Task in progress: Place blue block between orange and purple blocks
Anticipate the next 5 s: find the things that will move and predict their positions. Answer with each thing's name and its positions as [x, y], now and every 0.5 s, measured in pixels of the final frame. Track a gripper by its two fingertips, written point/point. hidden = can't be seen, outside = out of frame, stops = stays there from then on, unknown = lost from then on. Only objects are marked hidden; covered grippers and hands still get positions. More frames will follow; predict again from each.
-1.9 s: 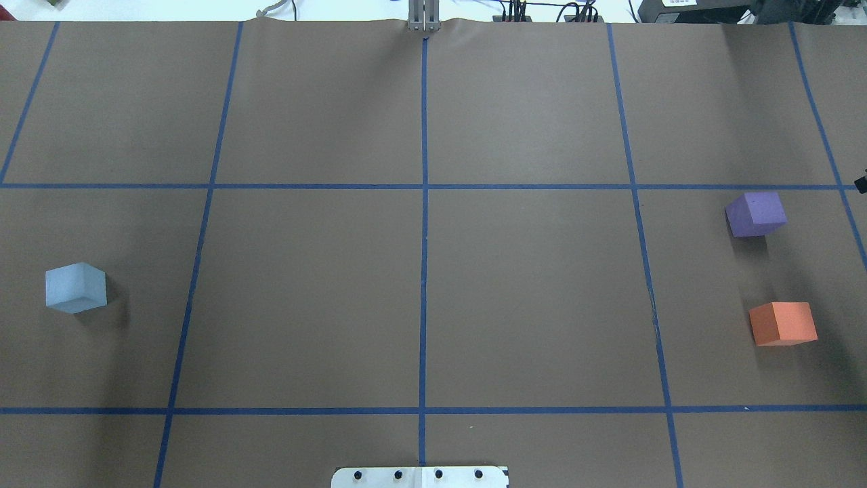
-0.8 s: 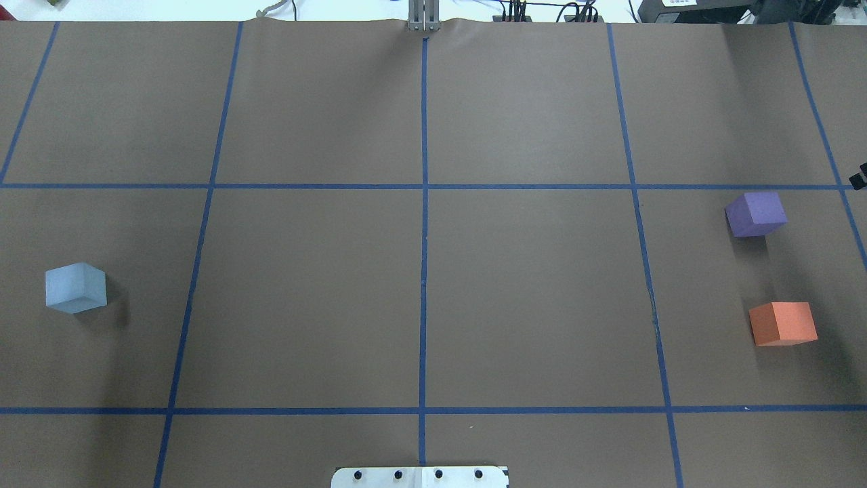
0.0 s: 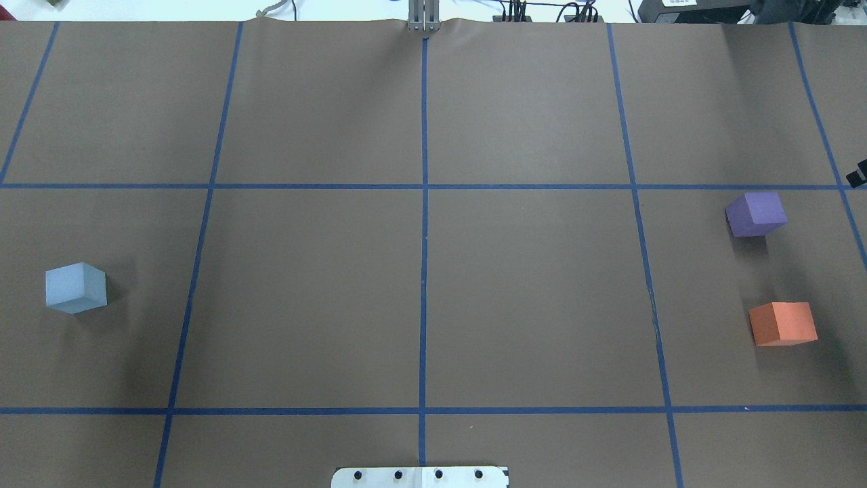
light blue block: [76, 287] [76, 287] [76, 287] [76, 287] [76, 287] [78, 288] [110, 276] [287, 264] [434, 271] [494, 264] [501, 263]
robot's left gripper: outside [15, 257]/[67, 240] [37, 282]/[91, 267] [41, 291]/[95, 278] [46, 297]/[101, 284] [55, 298]/[107, 287] [98, 286]/[130, 280] [275, 260]/[308, 258] [417, 275]/[450, 278] [478, 267]/[510, 269] [481, 270]/[517, 271]
robot's right gripper: [854, 181]/outside [853, 181]/outside [854, 182]/outside [853, 183]/outside [852, 184]/outside [850, 185]/outside [848, 186]/outside [842, 190]/outside [835, 193]/outside [829, 195]/outside [829, 200]/outside

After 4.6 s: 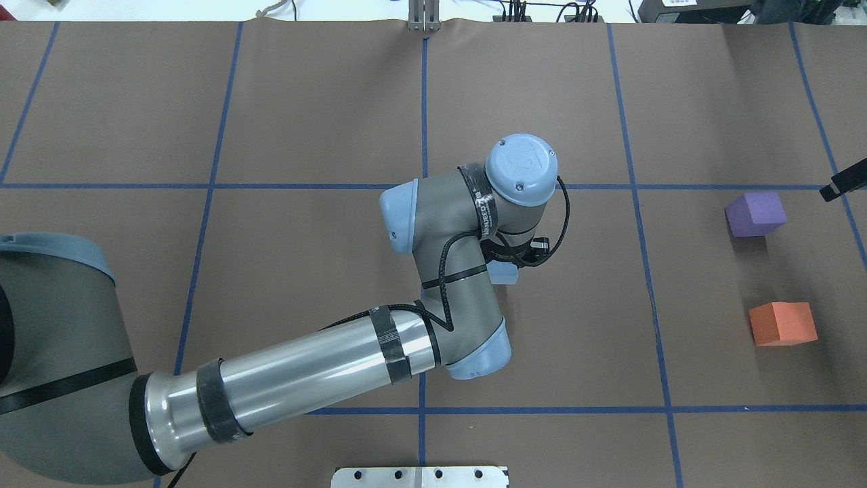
light blue block: [501, 263] [501, 263] [501, 263] [501, 263] [501, 263] [501, 263] [501, 263] [501, 263] [553, 261] [649, 258] [745, 255]
robot's left gripper: [480, 268]/[511, 269] [479, 270]/[520, 271] [469, 243]/[523, 244] [335, 221]/[394, 222] [265, 204]/[323, 208] [259, 204]/[317, 207] [259, 206]/[318, 208] [261, 210]/[319, 211] stops
robot's right gripper: [828, 195]/outside [829, 200]/outside [788, 202]/[829, 189] [658, 225]/[703, 222] [521, 262]/[571, 262] [487, 263]/[538, 262] [483, 256]/[531, 255] [480, 260]/[518, 259] [520, 234]/[551, 236] [659, 217]/[691, 218] [753, 237]/[785, 237]

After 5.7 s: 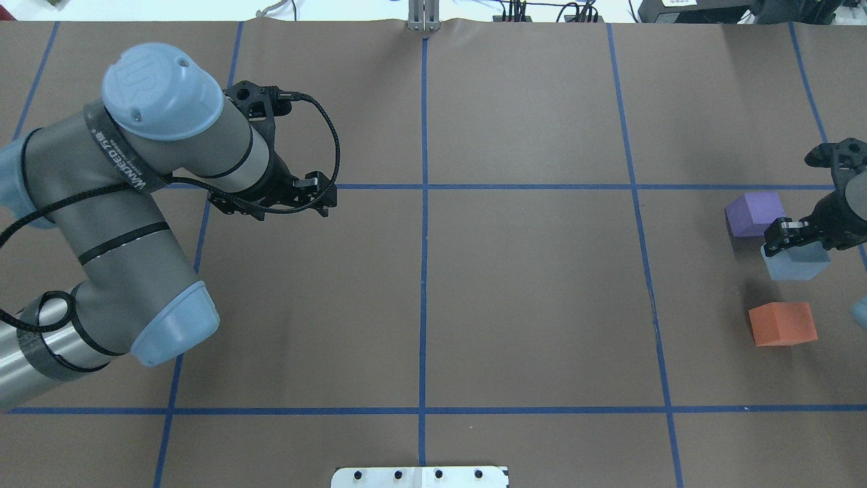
light blue block: [795, 259] [787, 255] [777, 258] [766, 265] stops
robot's left gripper: [266, 214]/[324, 211] [267, 216]/[325, 213] [269, 219]/[327, 215] [269, 219]/[327, 216] [269, 219]/[327, 216] [270, 218]/[328, 215] [259, 212]/[317, 210] [146, 184]/[205, 193] outside outside outside
robot's right gripper: [770, 252]/[803, 252] [763, 248]/[793, 249] [753, 252]/[784, 253] [743, 259]/[773, 260] [740, 259]/[780, 260] [742, 253]/[791, 253] [790, 227]/[841, 231] [846, 207]/outside outside outside outside

